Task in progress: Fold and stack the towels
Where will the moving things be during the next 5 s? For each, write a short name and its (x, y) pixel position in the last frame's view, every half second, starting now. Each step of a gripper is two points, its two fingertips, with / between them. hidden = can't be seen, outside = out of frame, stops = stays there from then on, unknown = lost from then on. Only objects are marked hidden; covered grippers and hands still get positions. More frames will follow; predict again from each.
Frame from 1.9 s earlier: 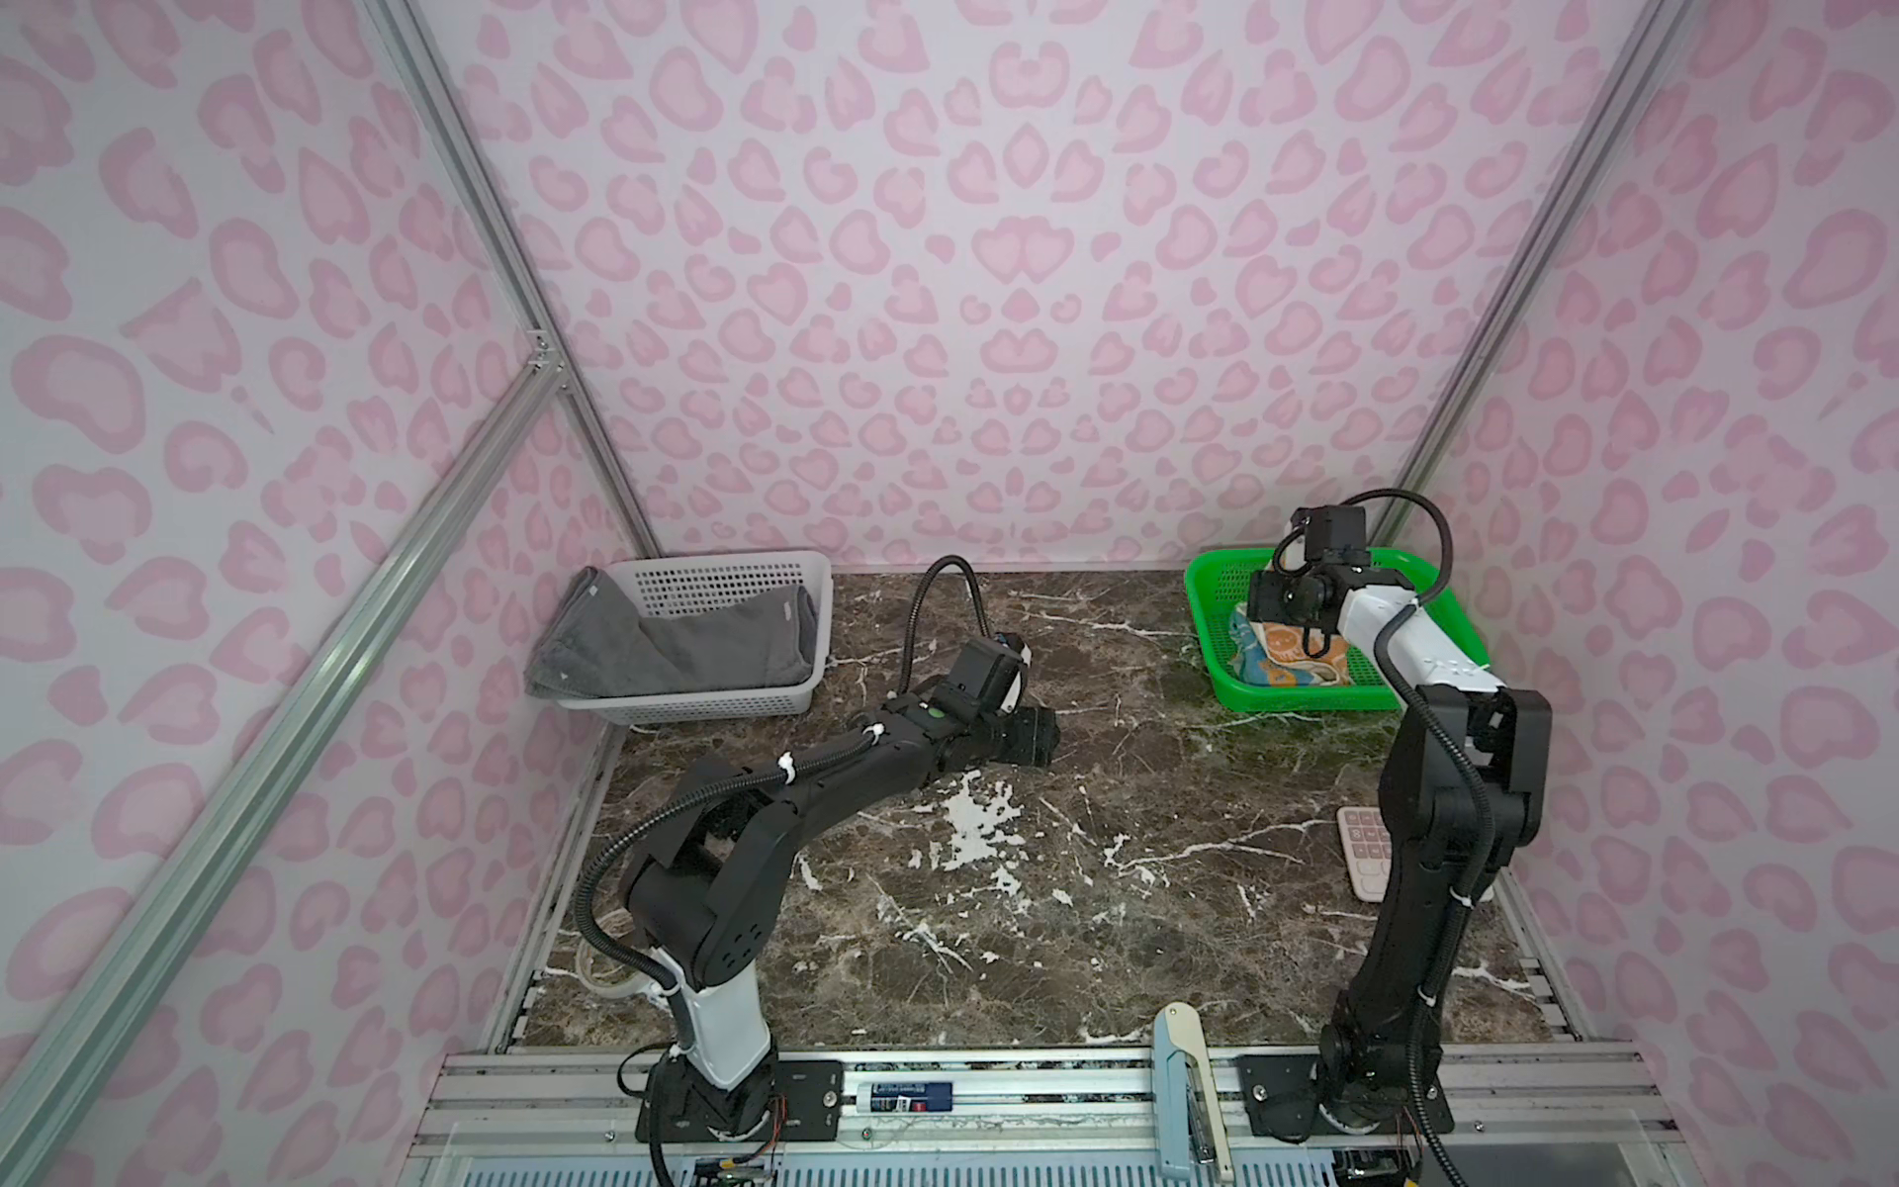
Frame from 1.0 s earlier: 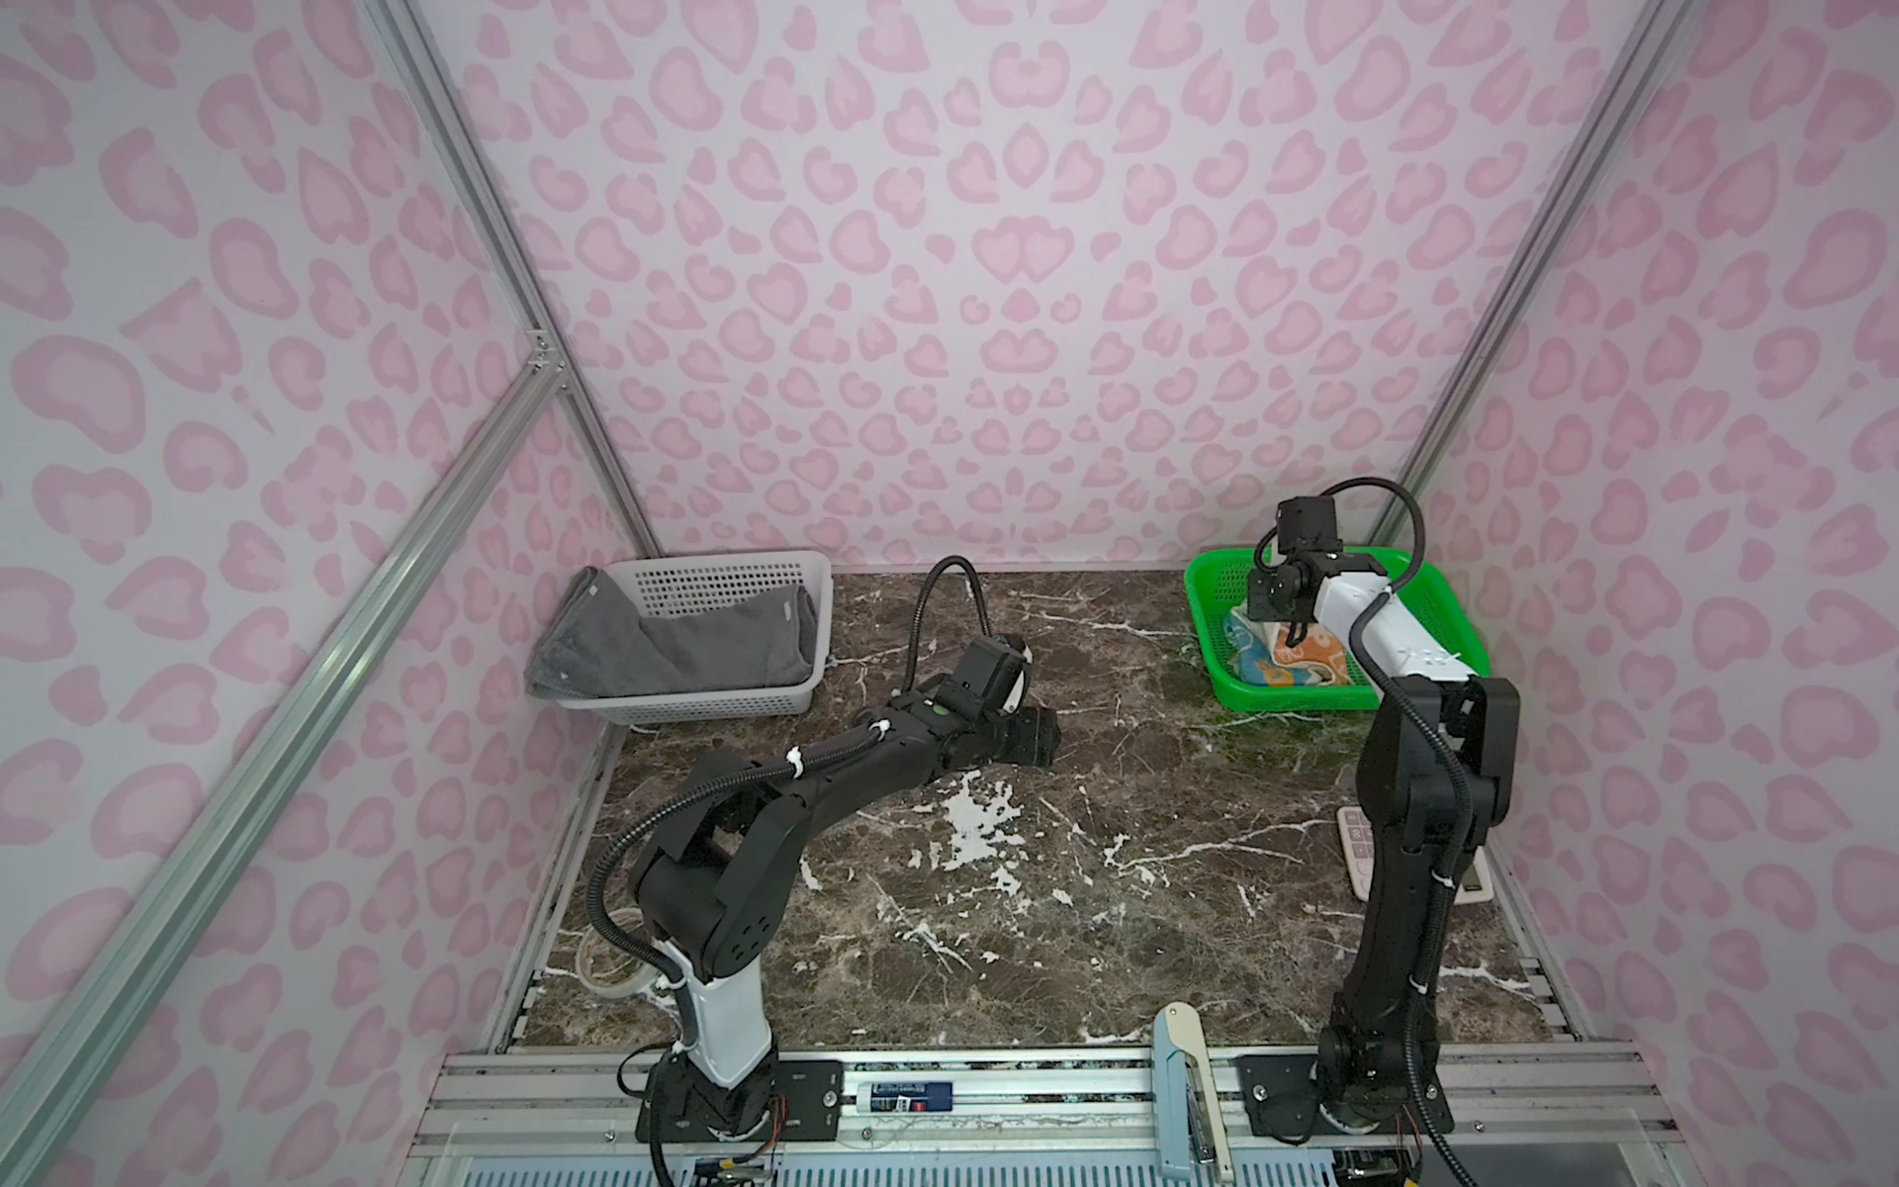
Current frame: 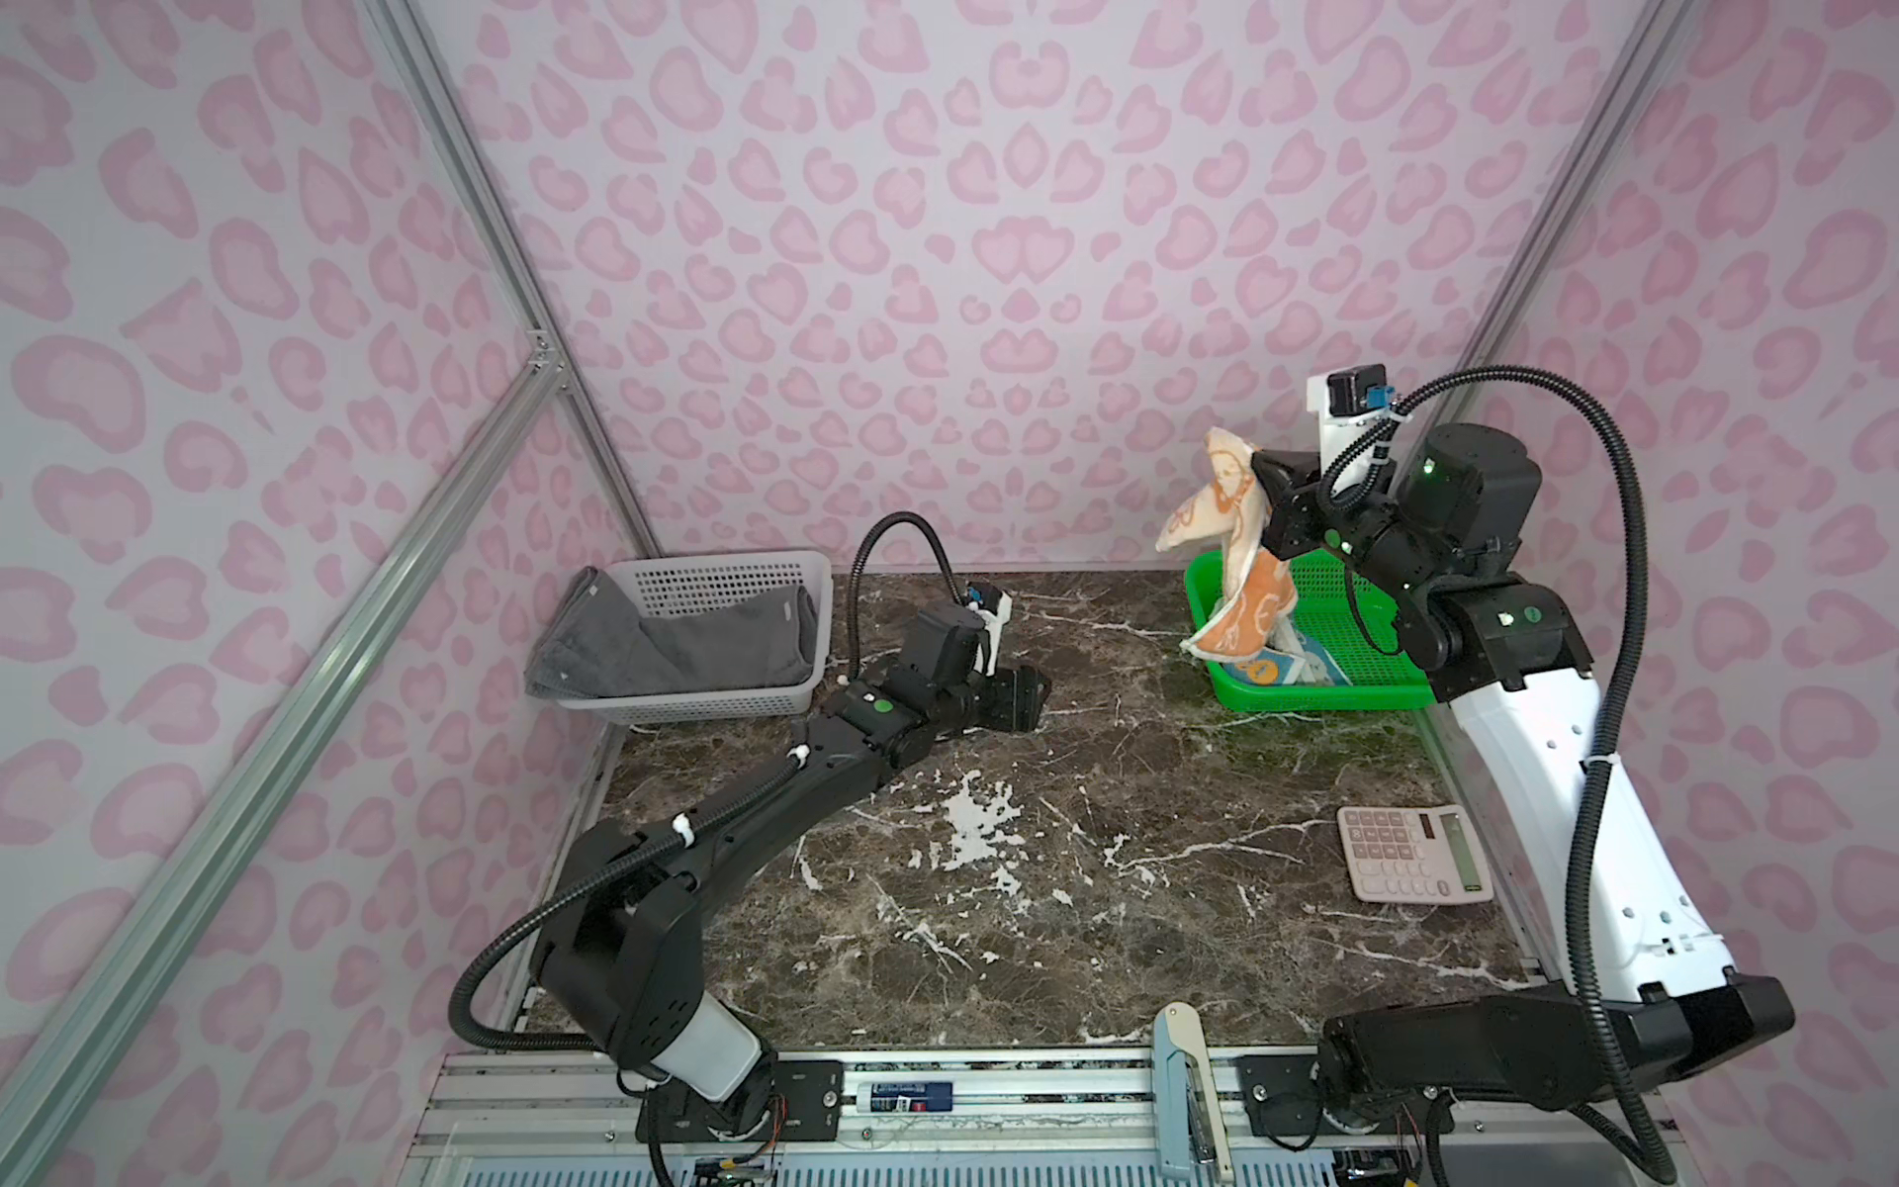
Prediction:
orange rabbit-print towel: (1237, 561) (1047, 739) (1080, 775) (1083, 775) (1087, 775) (1089, 776) (1089, 779) (1062, 761) (1054, 725) (1046, 723) (1027, 638)
left gripper: (1044, 712)/(1050, 685) (946, 727)/(953, 697) (970, 751)/(976, 724) (995, 780)/(1000, 756) (1020, 810)/(1024, 788) (1030, 831)/(1033, 812) (1017, 837)/(1020, 823) (1003, 758)/(1004, 748) (982, 650)/(982, 641) (957, 600)/(957, 591) (953, 507)/(953, 499)
right gripper: (1255, 469)/(1255, 457) (1089, 677)/(1089, 668) (1136, 703)/(1136, 683) (1154, 754)/(1155, 733) (1171, 804)/(1173, 783) (1181, 833)/(1183, 814) (1181, 829)/(1182, 815) (1176, 742)/(1176, 732) (1195, 632)/(1195, 623) (1178, 586)/(1178, 577) (1148, 499)/(1148, 490)

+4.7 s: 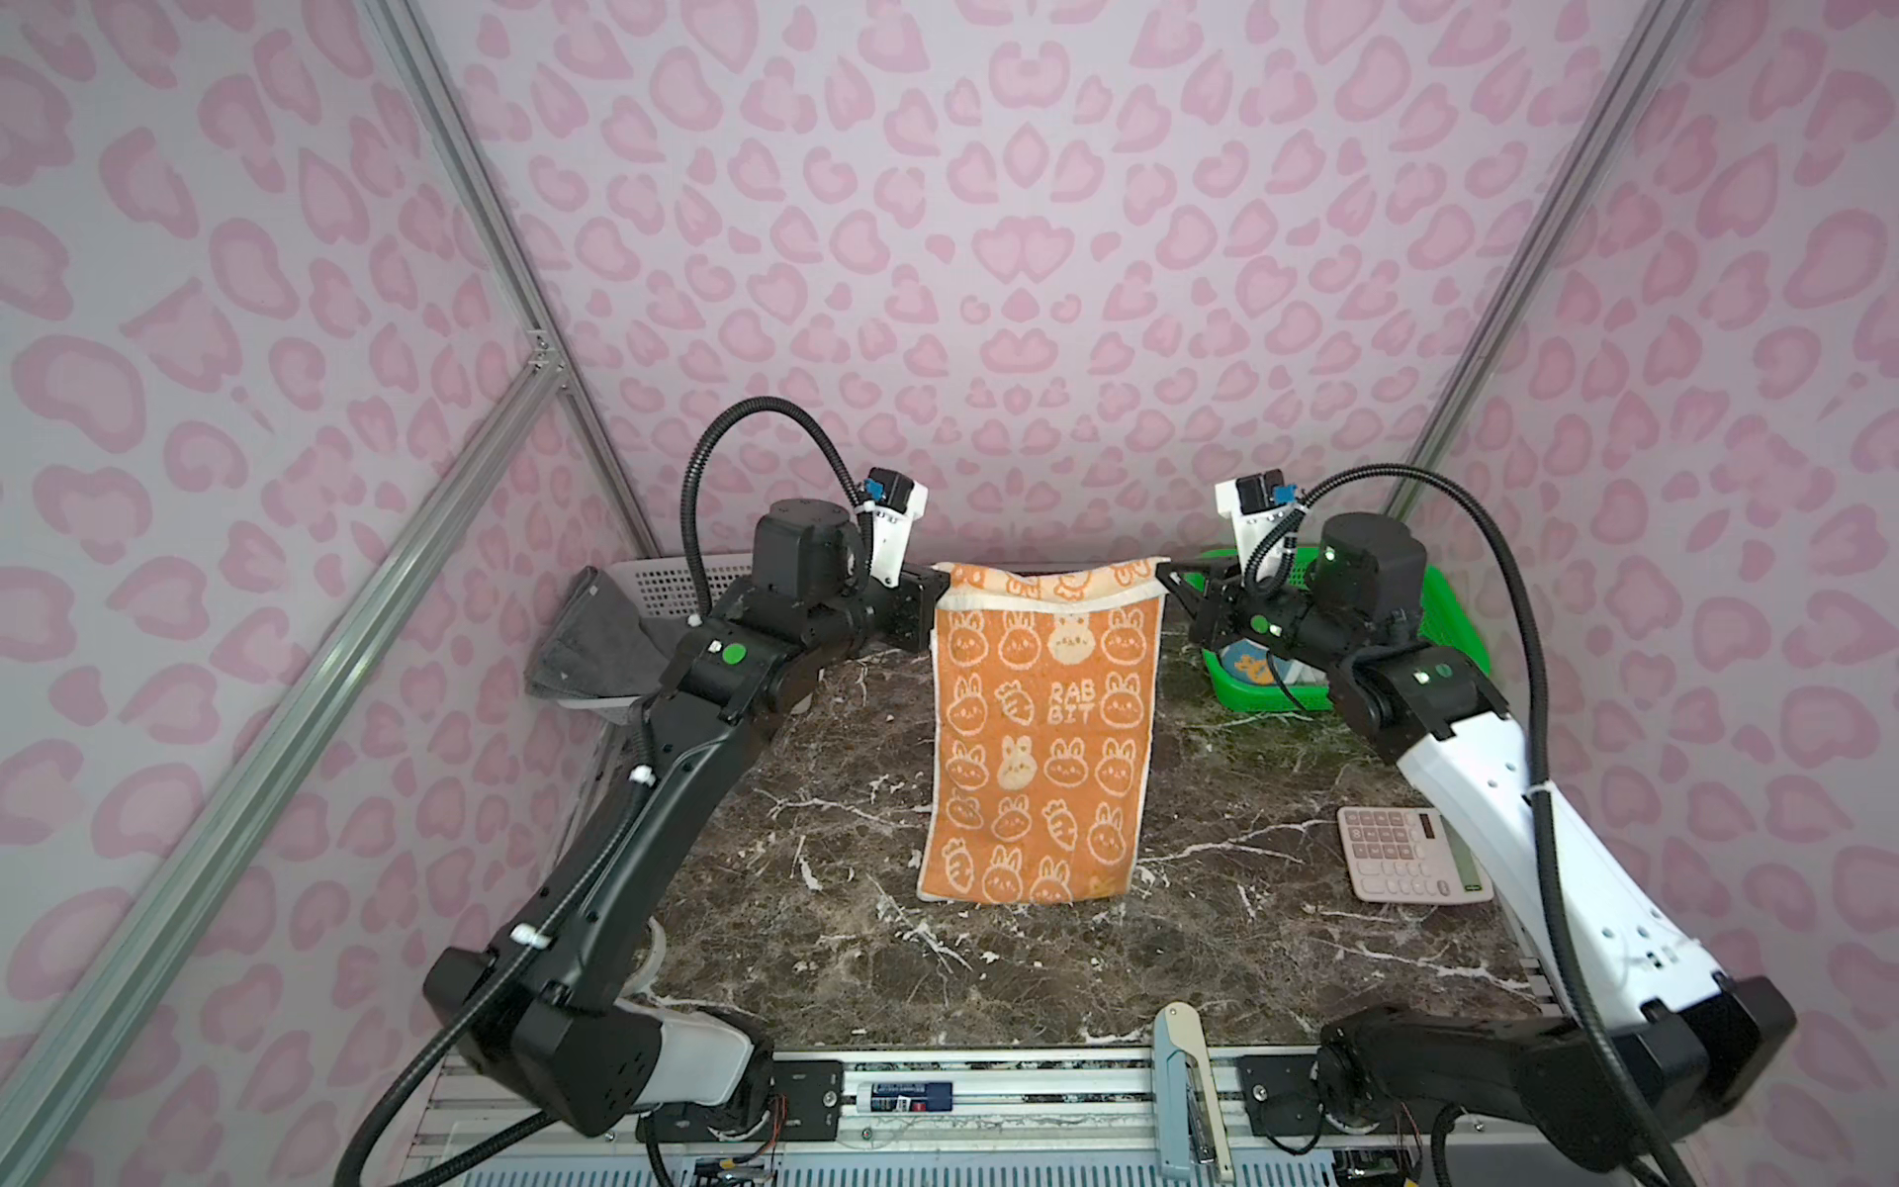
orange rabbit-print towel: (1039, 730) (1027, 617) (1027, 630) (1027, 777) (1027, 742) (1027, 772) (1024, 796) stops
left gripper: (946, 588)/(946, 579) (943, 524)/(943, 515) (927, 564)/(927, 555) (932, 599)/(932, 591) (946, 614)/(946, 605) (946, 677)/(946, 668) (941, 743)/(941, 734) (943, 806)/(943, 797) (941, 834)/(941, 825) stops
right gripper: (1160, 576)/(1160, 567) (1156, 515)/(1156, 506) (1165, 555)/(1165, 546) (1151, 591)/(1151, 582) (1119, 596)/(1119, 588) (1113, 674)/(1113, 665) (1125, 746)/(1125, 737) (1124, 804)/(1124, 795) (1122, 843)/(1122, 834) (1119, 865)/(1119, 854) (1125, 838)/(1126, 820)

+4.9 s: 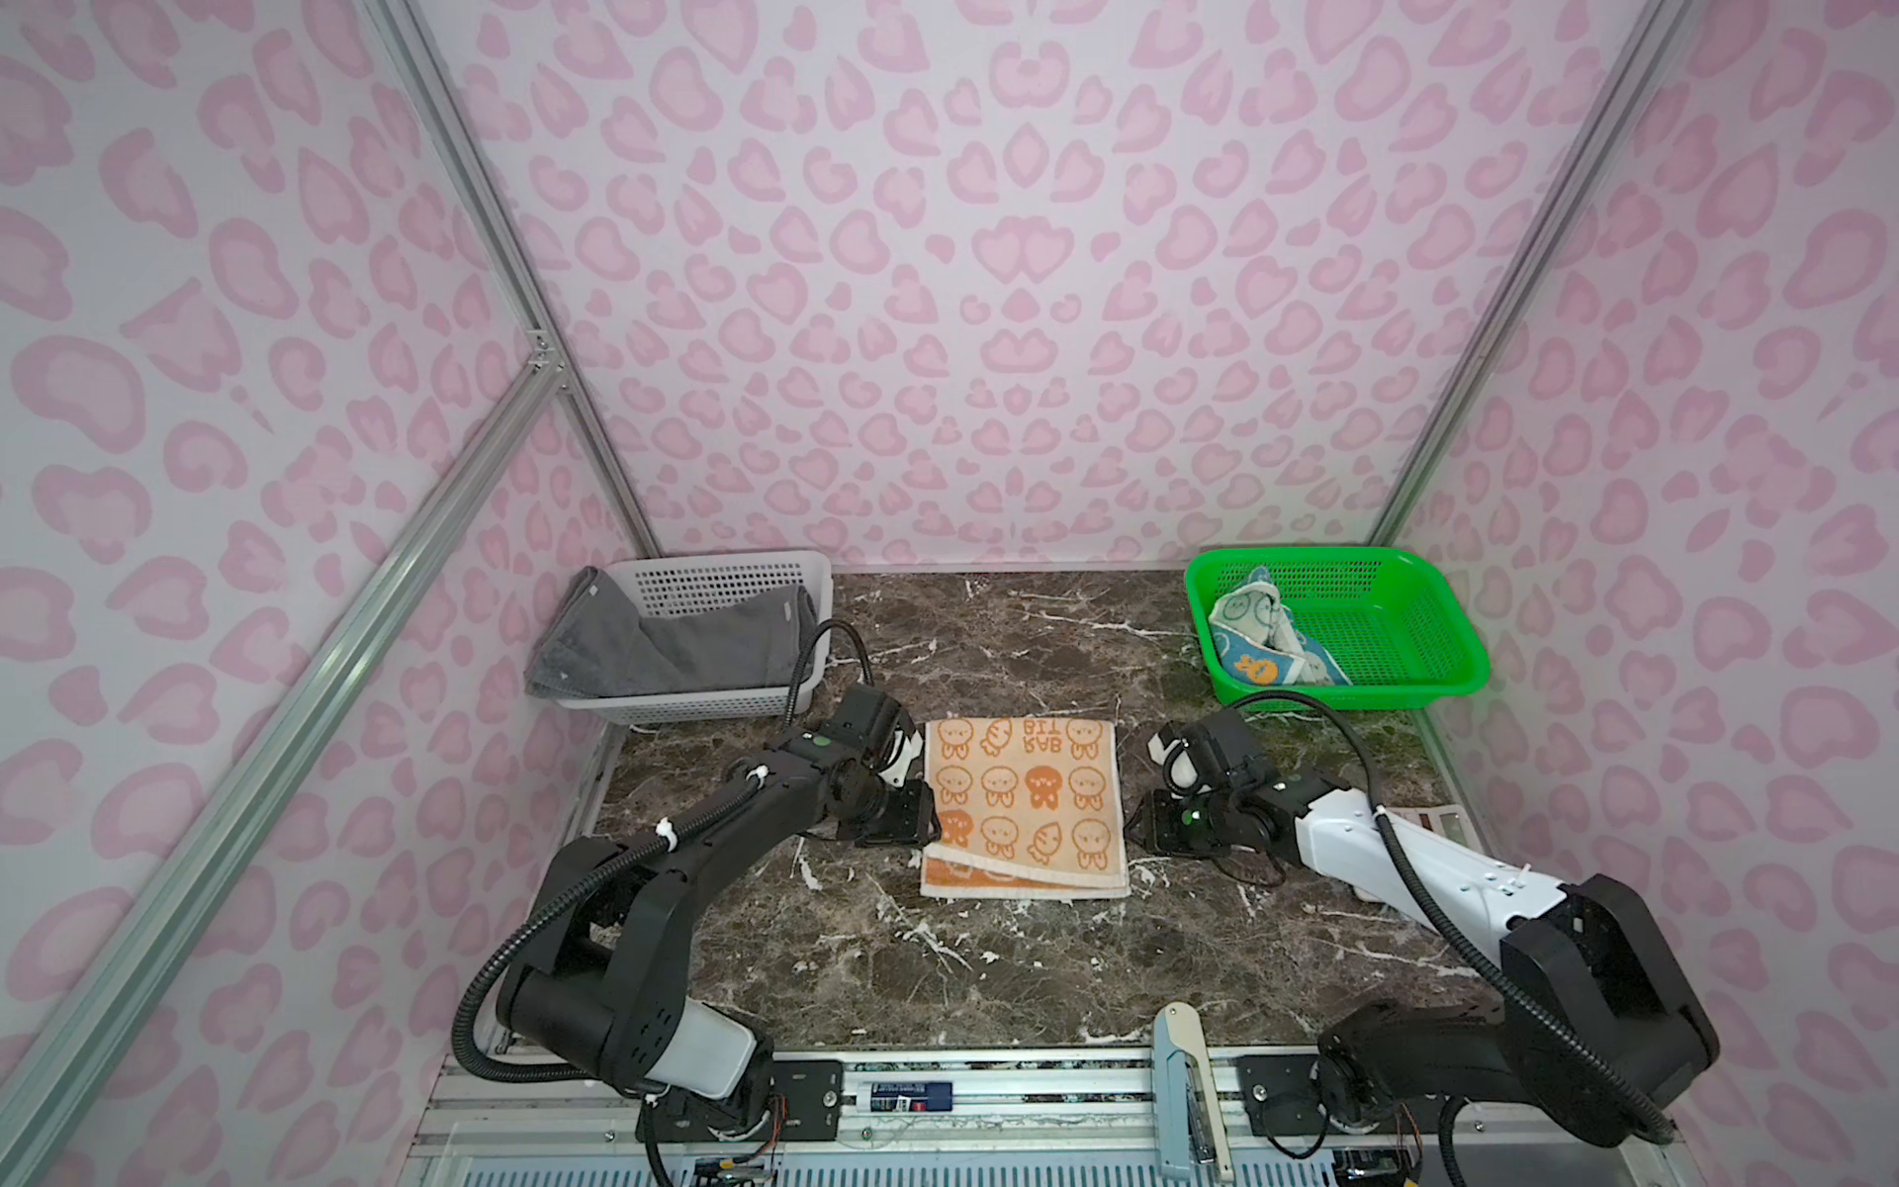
left gripper: (938, 840)/(938, 822) (933, 852)/(933, 837) (939, 845)/(939, 830) (938, 843)/(938, 826) (926, 821)/(926, 796) (929, 751)/(929, 730) (946, 733)/(949, 715) stops
right gripper: (1128, 840)/(1128, 822) (1115, 830)/(1118, 812) (1042, 816)/(1042, 801) (969, 830)/(969, 815) (955, 831)/(955, 819) (967, 777)/(967, 763) (1074, 748)/(1071, 730) (1089, 742)/(1086, 724) stops

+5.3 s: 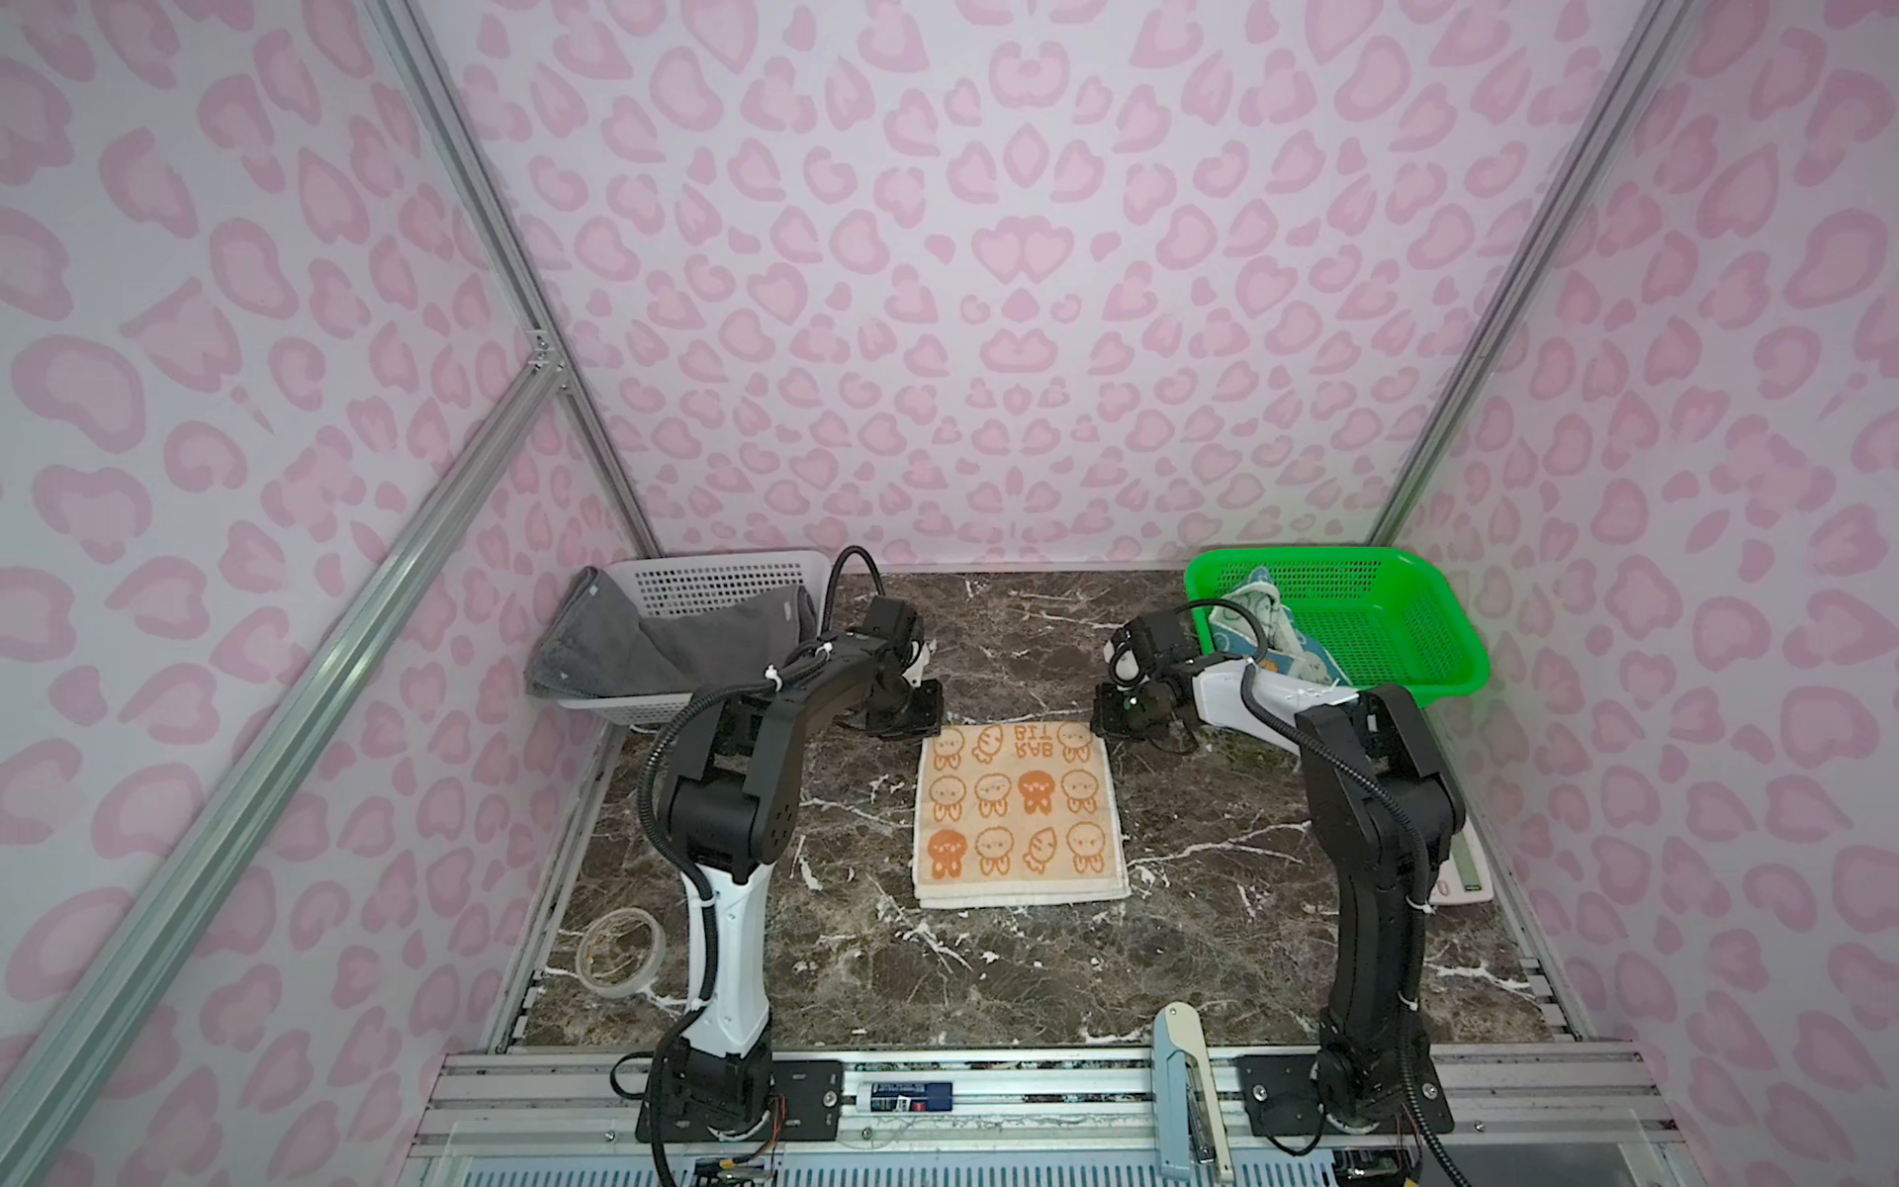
left gripper: (938, 733)/(941, 724) (938, 719)/(941, 710) (940, 753)/(943, 744) (934, 793)/(936, 782) (931, 821)/(934, 808) (938, 836)/(941, 821) (947, 849)/(950, 831) (940, 865)/(943, 846) (941, 868)/(944, 850) (931, 863)/(933, 849) (929, 857)/(932, 846)
right gripper: (1095, 733)/(1092, 724) (1102, 726)/(1099, 717) (1111, 757)/(1108, 746) (1114, 798)/(1111, 786) (1115, 829)/(1112, 817) (1106, 850)/(1103, 837) (1079, 869)/(1075, 851) (1092, 878)/(1086, 861) (1107, 880)/(1103, 863) stops

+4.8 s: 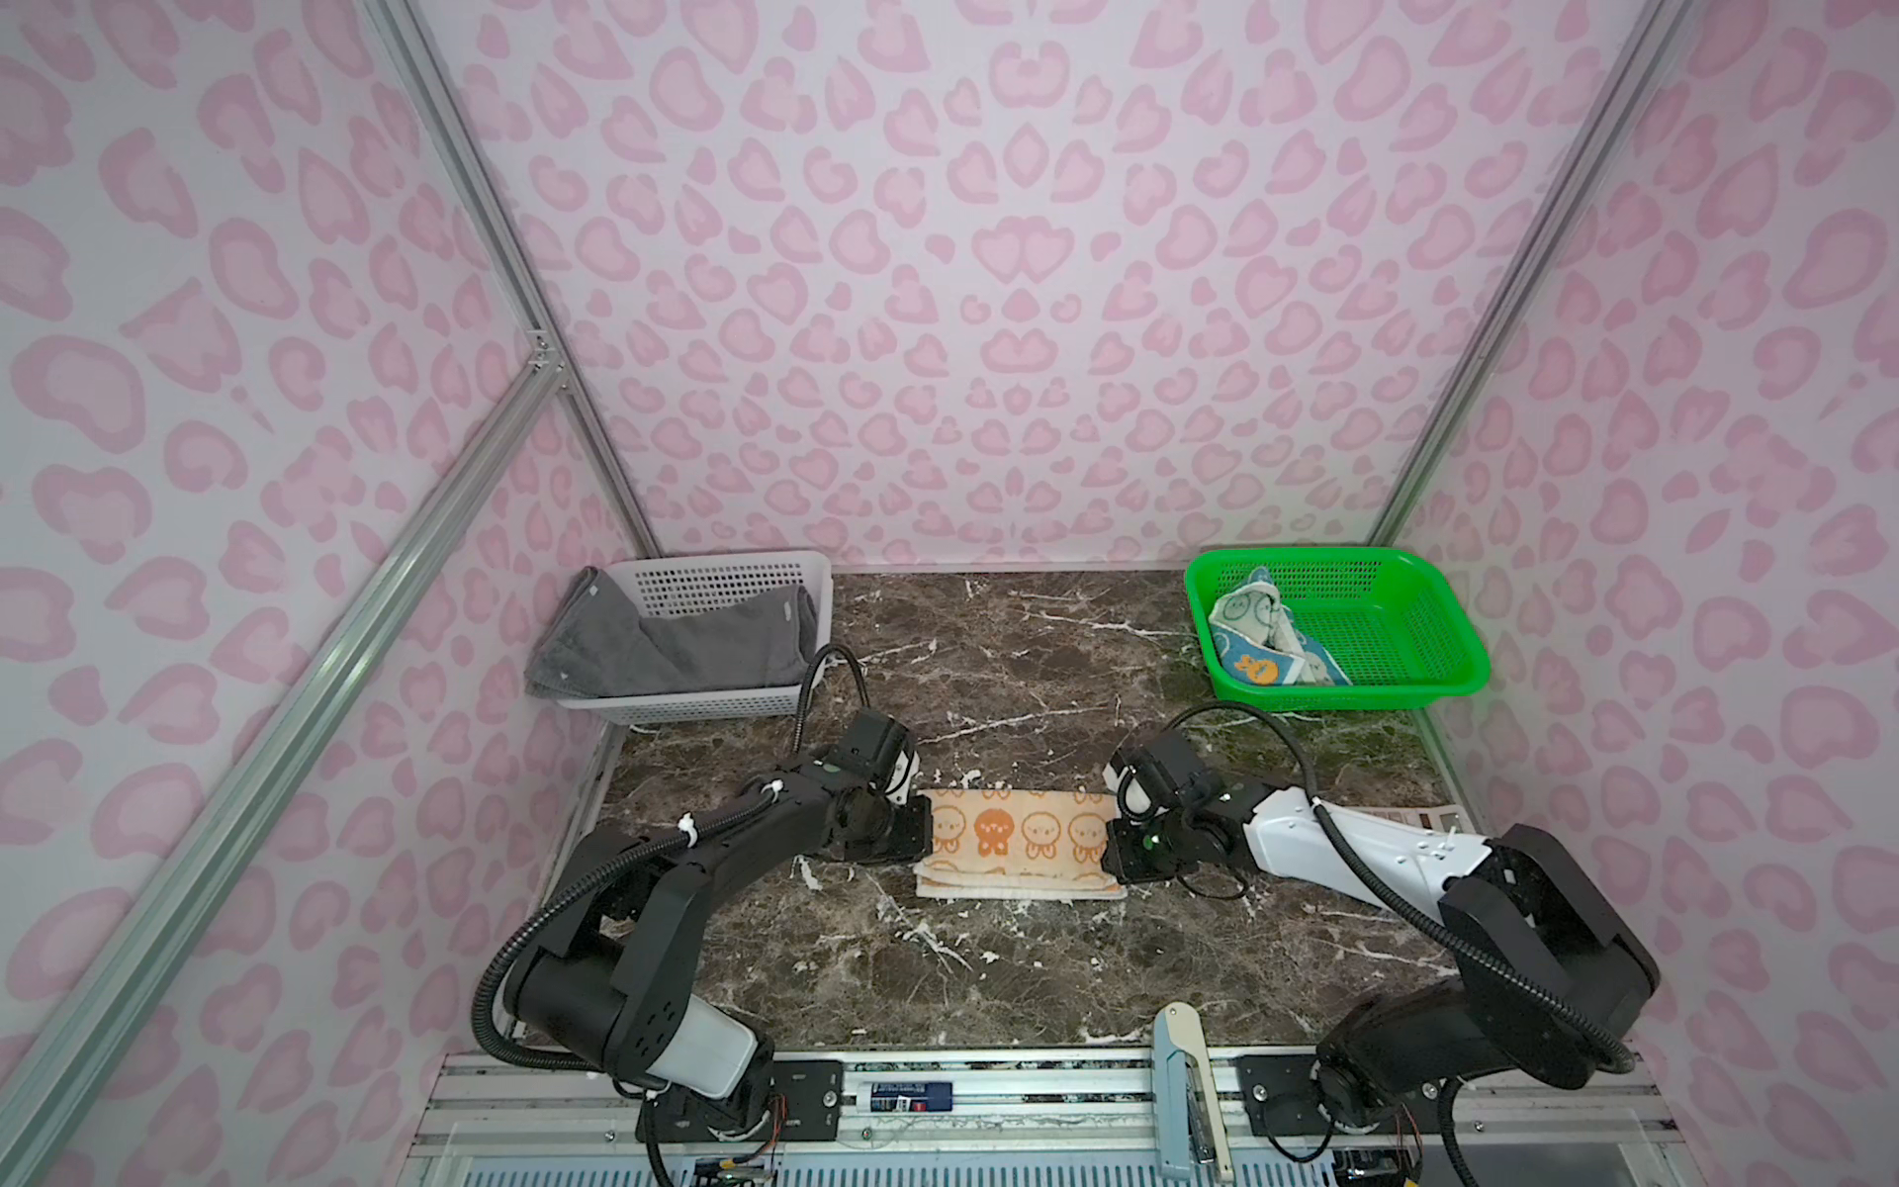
left gripper: (929, 858)/(932, 846) (929, 855)/(932, 846) (927, 855)/(930, 846) (926, 844)/(929, 835) (923, 850)/(926, 842) (921, 875)/(924, 865) (916, 877)/(917, 861) (900, 851)/(895, 823) (884, 825)/(872, 786) (884, 837)/(869, 795) (920, 828)/(896, 792)
right gripper: (1107, 872)/(1104, 861) (1107, 870)/(1104, 861) (1109, 869)/(1106, 861) (1108, 857)/(1105, 848) (1112, 863)/(1109, 854) (1117, 884)/(1113, 874) (1094, 897)/(1088, 883) (1032, 898)/(1026, 879) (970, 899)/(964, 875) (953, 887)/(946, 867) (976, 875)/(970, 861)

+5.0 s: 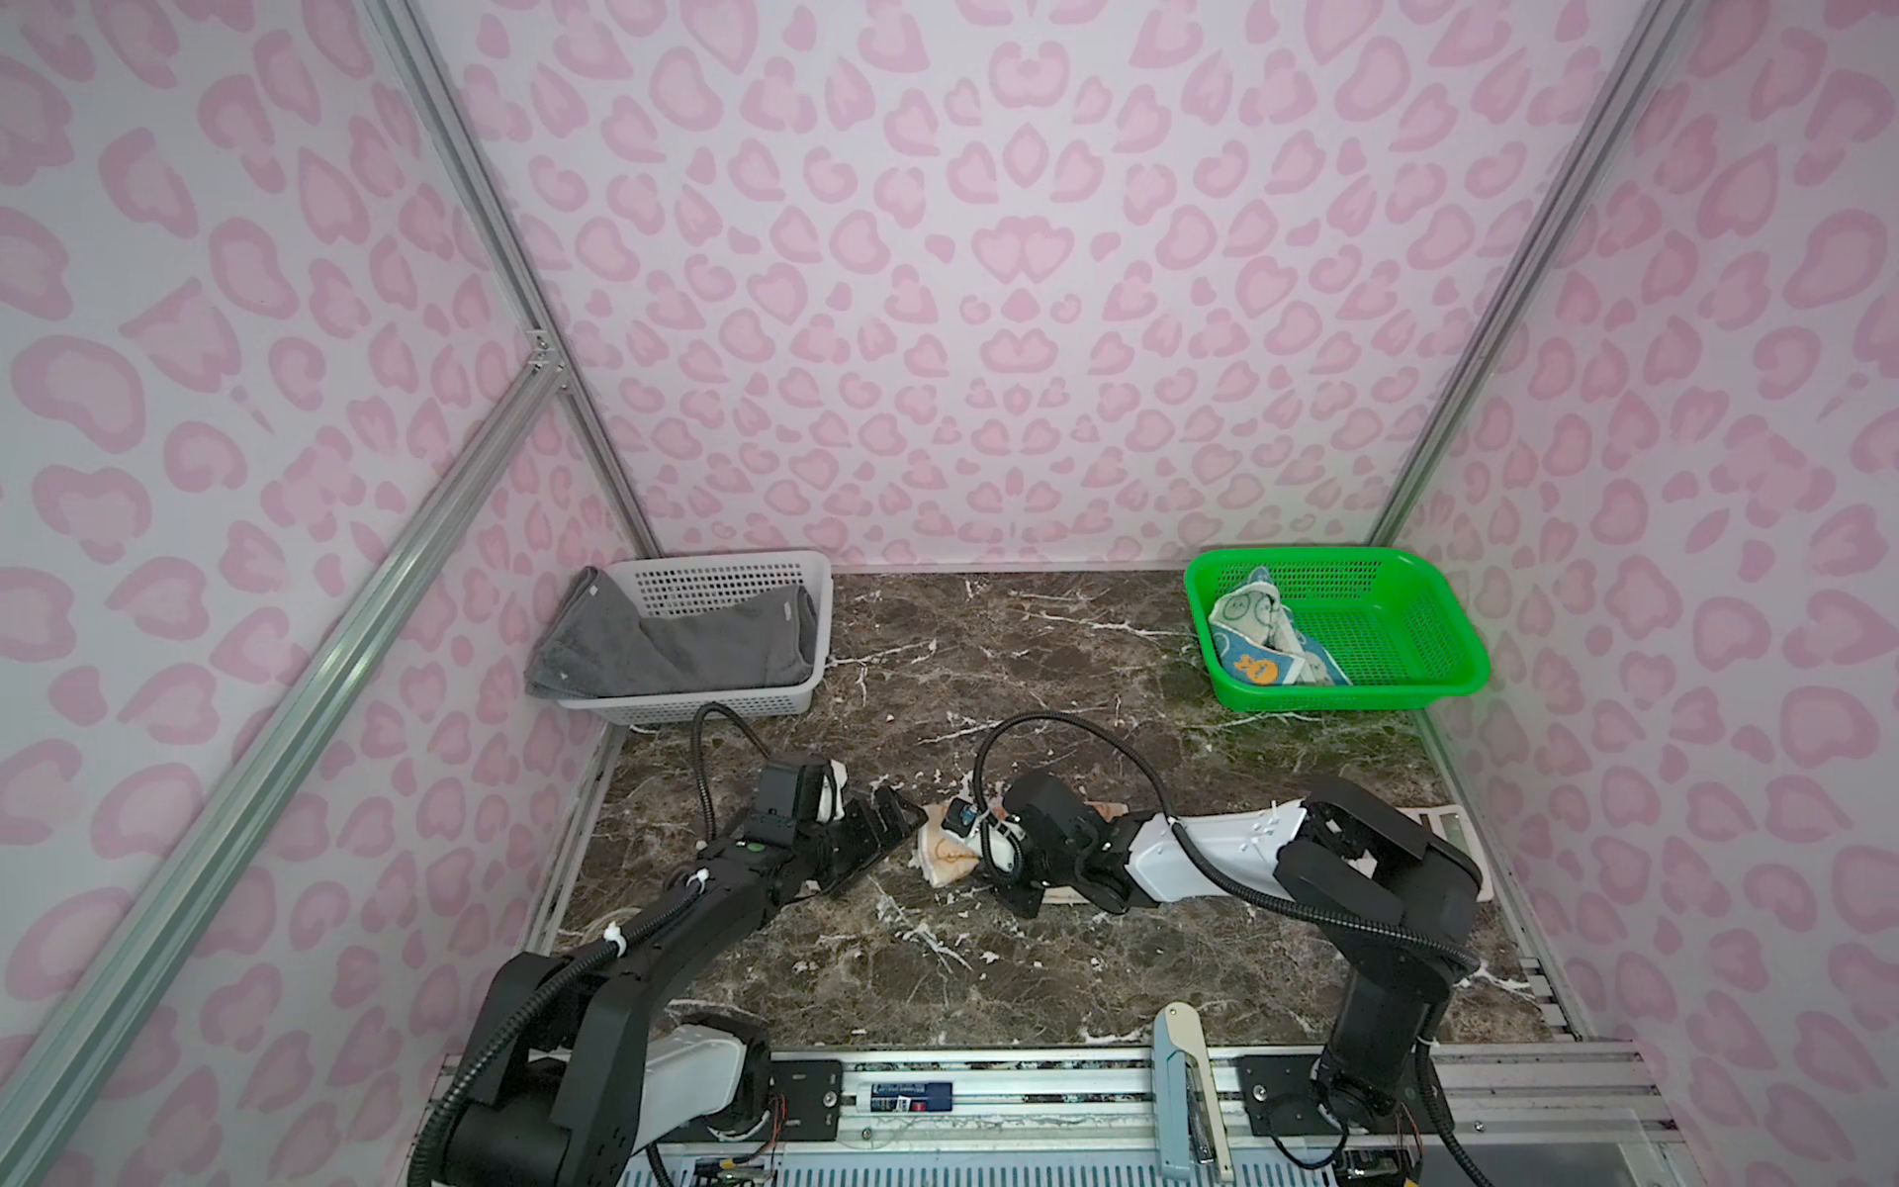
orange rabbit-print towel: (1024, 849) (1027, 849) (1027, 847) (1020, 819) (953, 725) (850, 645) (781, 631) (730, 630) (708, 647) stops
left gripper: (920, 828)/(896, 792) (946, 828)/(932, 786) (959, 832)/(951, 808) (971, 789)/(969, 775) (935, 690)/(935, 678) (835, 617)/(835, 605) (741, 610)/(741, 598) (682, 607)/(682, 591) (675, 611)/(672, 586) (692, 614)/(689, 587) (708, 622)/(705, 595)
right gripper: (976, 875)/(970, 861) (979, 869)/(979, 855) (977, 874)/(981, 855) (994, 870)/(984, 842) (1017, 865)/(988, 822) (1021, 865)/(989, 815) (1023, 868)/(990, 819) (1022, 869)/(990, 821) (1018, 867)/(988, 819) (1024, 863)/(994, 815) (1033, 857)/(1004, 807)

